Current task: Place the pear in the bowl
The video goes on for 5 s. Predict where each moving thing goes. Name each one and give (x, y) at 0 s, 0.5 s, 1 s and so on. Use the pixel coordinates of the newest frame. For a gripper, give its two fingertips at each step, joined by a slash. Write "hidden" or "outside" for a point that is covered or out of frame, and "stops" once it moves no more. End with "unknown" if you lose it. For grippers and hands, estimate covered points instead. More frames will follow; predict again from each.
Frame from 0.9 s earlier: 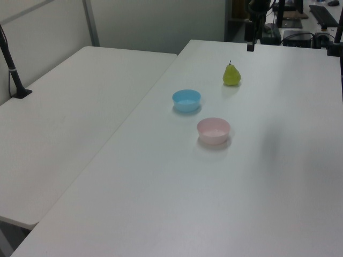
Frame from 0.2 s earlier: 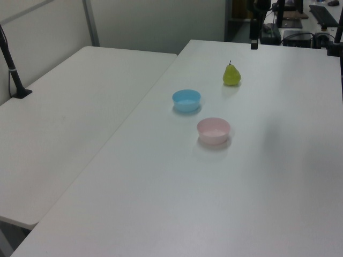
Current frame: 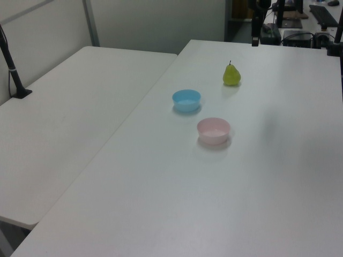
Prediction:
green pear: (232, 76) (232, 76) (232, 76) (232, 77) (232, 77) (231, 74) (229, 66) (223, 69) (214, 81) (212, 99) (215, 110)
gripper: (256, 35)/(254, 46) (245, 50)/(242, 60) (237, 62)/(232, 72) (232, 71)/(226, 81) (227, 74)/(224, 82) (228, 71)/(224, 79) (226, 64)/(222, 71) (218, 66)/(213, 74) (210, 80)/(203, 88) (209, 98)/(201, 106) (212, 109)/(204, 117)

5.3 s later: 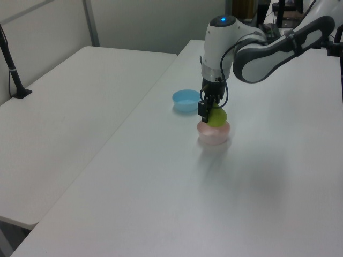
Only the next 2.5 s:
green pear: (216, 115) (217, 121) (218, 124) stops
gripper: (213, 113)/(205, 121) (214, 118)/(206, 127) (213, 118)/(205, 128) (208, 104)/(195, 117) (222, 70)/(210, 84) (250, 46)/(244, 59)

